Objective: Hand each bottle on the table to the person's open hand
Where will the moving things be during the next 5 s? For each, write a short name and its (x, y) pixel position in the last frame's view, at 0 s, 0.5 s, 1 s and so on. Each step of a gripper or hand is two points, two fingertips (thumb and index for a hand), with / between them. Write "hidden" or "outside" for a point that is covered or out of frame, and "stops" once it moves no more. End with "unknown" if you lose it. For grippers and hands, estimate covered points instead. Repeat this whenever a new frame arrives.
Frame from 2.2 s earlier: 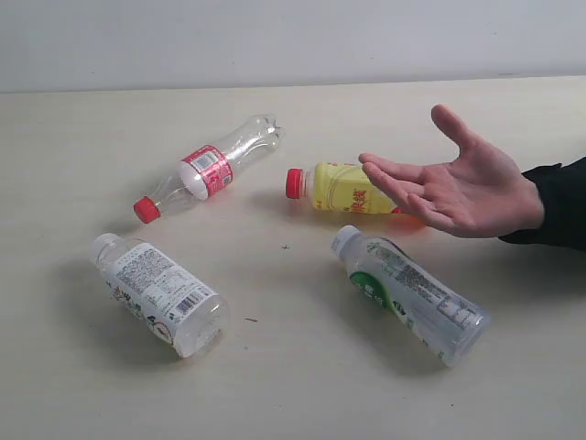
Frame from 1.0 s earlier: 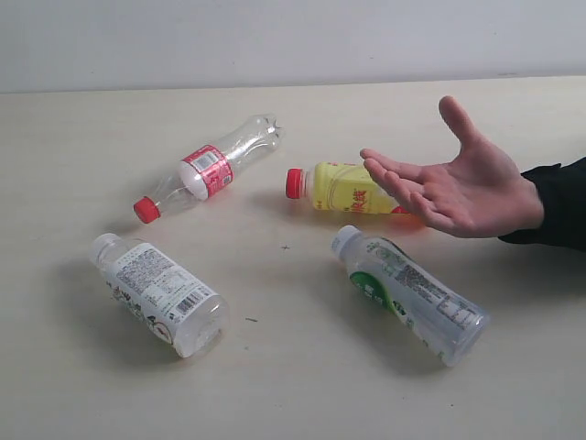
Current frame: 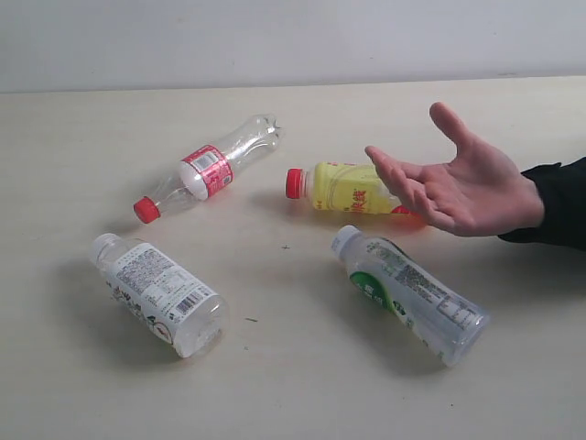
clear bottle with green label: (411, 295) (411, 295) (411, 295) (411, 295) (411, 295) (411, 295) (411, 295) (407, 297) (400, 298) (396, 294) (389, 276)
person's hand: (436, 106)/(368, 149) (429, 114)/(369, 154) (428, 116)/(369, 159) (428, 116)/(367, 163) (428, 116)/(367, 163) (428, 118)/(367, 163) (428, 116)/(367, 163) (428, 115)/(367, 163) (427, 115)/(367, 164) (424, 120)/(366, 164) (423, 123)/(365, 165)
robot's right gripper: outside (448, 92)/(448, 91) (358, 137)/(359, 136) outside (434, 197)/(434, 197) (375, 333)/(391, 305) (383, 335)/(425, 276) (383, 324)/(422, 269) (375, 328)/(415, 274) (378, 328)/(410, 283) (365, 310)/(406, 266)

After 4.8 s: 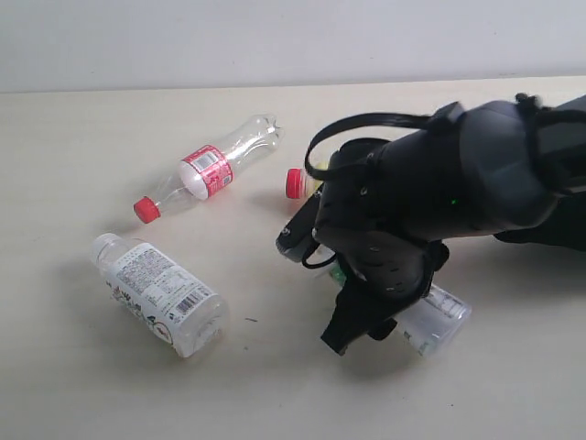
clear bottle with green label: (396, 289) (396, 242) (459, 159) (490, 158) (474, 176) (448, 181) (444, 183) (443, 179) (440, 177) (439, 178) hidden
person's hand: (424, 122)/(365, 165) (422, 124)/(364, 165) (421, 127)/(362, 167) (420, 129)/(362, 170) (419, 131)/(361, 172) (419, 131)/(361, 173) (422, 131)/(364, 174) (428, 129)/(372, 170) (436, 126)/(382, 159) (441, 124)/(388, 150) outside
robot's right gripper: (377, 319)/(412, 274) (360, 278)/(410, 233) (429, 183)/(497, 148) (445, 173)/(514, 165) (435, 200)/(494, 192) (408, 202)/(460, 192) (407, 202)/(460, 193) (398, 201)/(466, 189) (398, 200)/(465, 188) (446, 117)/(507, 108) outside

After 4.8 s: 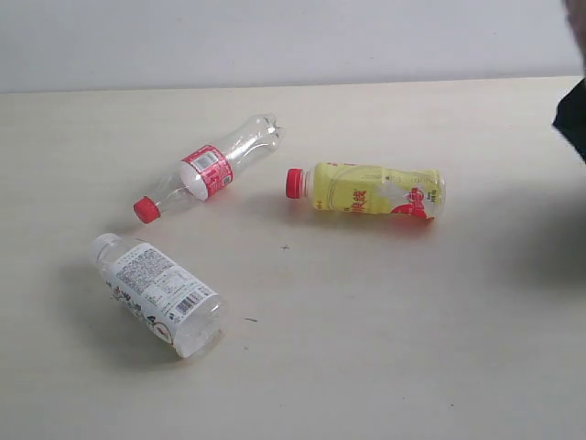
person's hand: outside outside outside outside outside outside outside (436, 63)/(353, 129) (418, 93)/(344, 159) (420, 84)/(347, 140) (419, 86)/(348, 140)
robot's right gripper: outside outside outside outside outside outside outside outside outside (433, 172)/(433, 172) (343, 210)/(344, 210)

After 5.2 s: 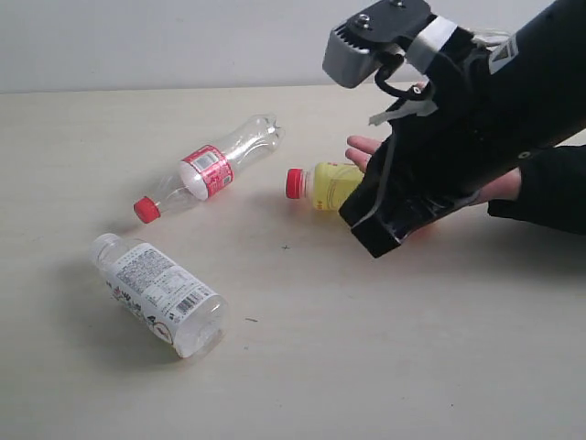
yellow bottle with red cap: (368, 190) (368, 190) (368, 190) (368, 190) (368, 190) (368, 190) (368, 189) (368, 187) (367, 184) (364, 178) (347, 160)
person's hand: (418, 86)/(349, 140) (418, 88)/(350, 139) (416, 90)/(351, 139) (415, 96)/(353, 143) (415, 98)/(353, 145) (414, 101)/(353, 149) (413, 106)/(353, 154) (411, 110)/(353, 157) (410, 114)/(353, 159) (411, 113)/(354, 159) (420, 102)/(357, 157)
robot's right gripper: (348, 217)/(348, 217) (336, 198)/(336, 198) (292, 165)/(299, 155) (291, 192)/(311, 151) (304, 185)/(308, 137) (306, 193)/(305, 144) (316, 198)/(315, 148) (320, 199)/(319, 149) (327, 205)/(327, 152) (328, 199)/(329, 153) (306, 168)/(313, 119)

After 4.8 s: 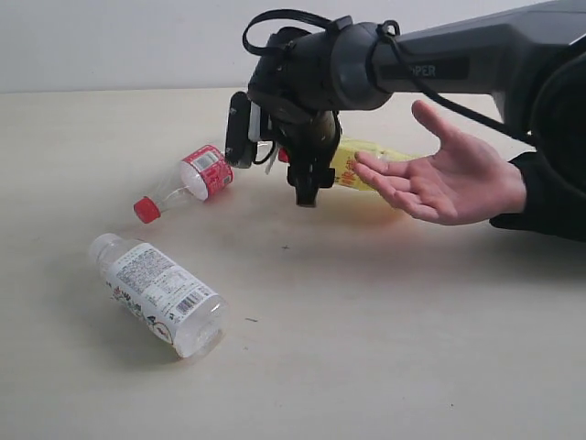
yellow bottle with red cap: (354, 166) (337, 151) (307, 138) (295, 145) (316, 147) (385, 144) (445, 152) (467, 179) (464, 193) (459, 193) (454, 193)
person's hand: (417, 104)/(357, 156) (425, 98)/(358, 158) (435, 92)/(359, 157) (433, 93)/(358, 158) (431, 94)/(357, 160) (429, 96)/(353, 163) (432, 100)/(355, 160) (436, 118)/(361, 160) (439, 132)/(365, 160) (441, 139)/(370, 155) (441, 139)/(376, 150)
robot's right gripper: (317, 181)/(321, 134) (292, 158)/(303, 109) (259, 135)/(279, 87) (229, 94)/(272, 58) (244, 120)/(296, 93) (279, 96)/(339, 69) (410, 65)/(479, 45) (421, 151)/(478, 131) (402, 146)/(455, 128) (399, 154)/(452, 137) (396, 154)/(458, 134)

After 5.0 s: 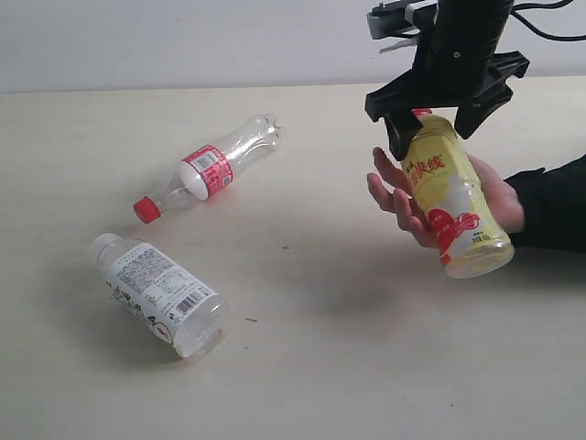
person's hand: (441, 139)/(376, 150) (441, 140)/(378, 150) (441, 137)/(380, 149) (441, 136)/(382, 148) outside outside outside outside outside (425, 85)/(358, 136) (414, 96)/(350, 147)
robot's right gripper: (396, 154)/(458, 134) (395, 131)/(460, 111) (492, 89)/(493, 89) (574, 208)/(574, 208) (577, 267)/(577, 267) (574, 270)/(575, 270) (577, 254)/(578, 254) outside outside outside outside

